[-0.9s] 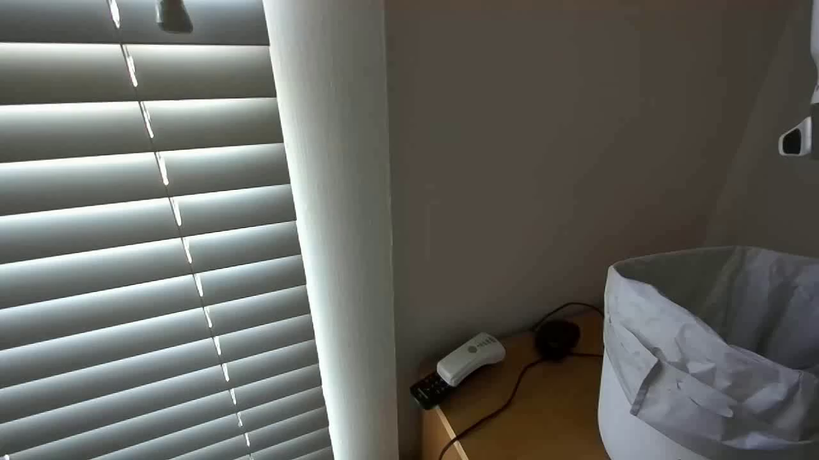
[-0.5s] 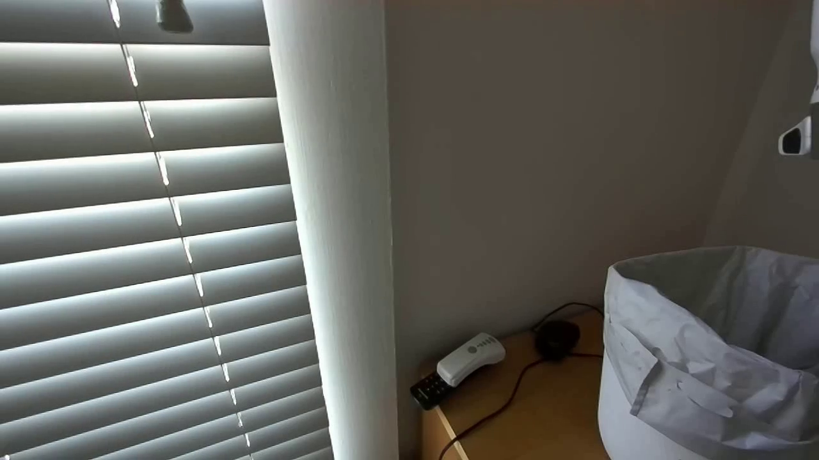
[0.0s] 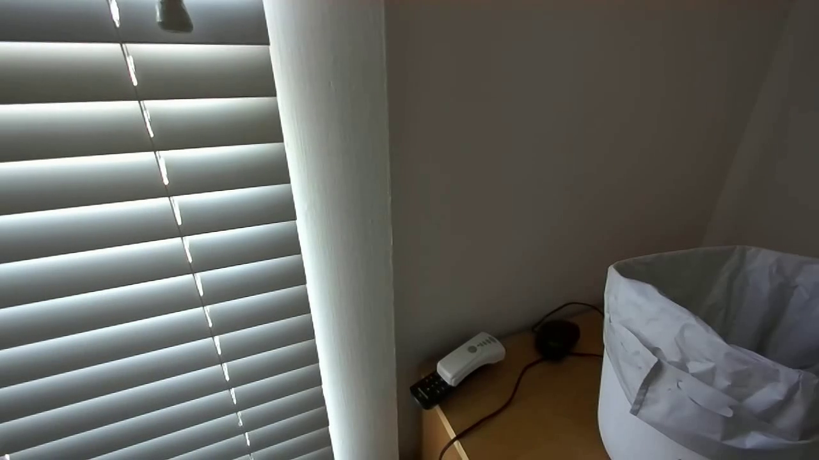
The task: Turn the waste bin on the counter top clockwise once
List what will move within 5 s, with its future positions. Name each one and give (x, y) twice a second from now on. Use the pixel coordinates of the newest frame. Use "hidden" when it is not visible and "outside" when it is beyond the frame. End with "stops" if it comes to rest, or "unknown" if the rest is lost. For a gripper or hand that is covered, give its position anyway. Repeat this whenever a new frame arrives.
white waste bin with liner: (729, 368) (729, 368) (729, 368) (729, 368) (720, 368) (709, 365) (694, 357) (686, 352) (685, 350) (683, 344) (682, 337)

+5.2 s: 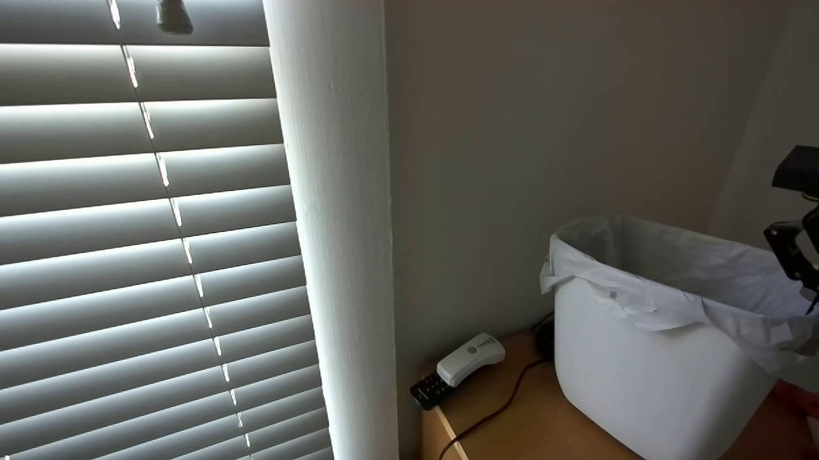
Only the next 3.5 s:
white waste bin with liner: (681, 335) (684, 337) (697, 344) (704, 350) stops

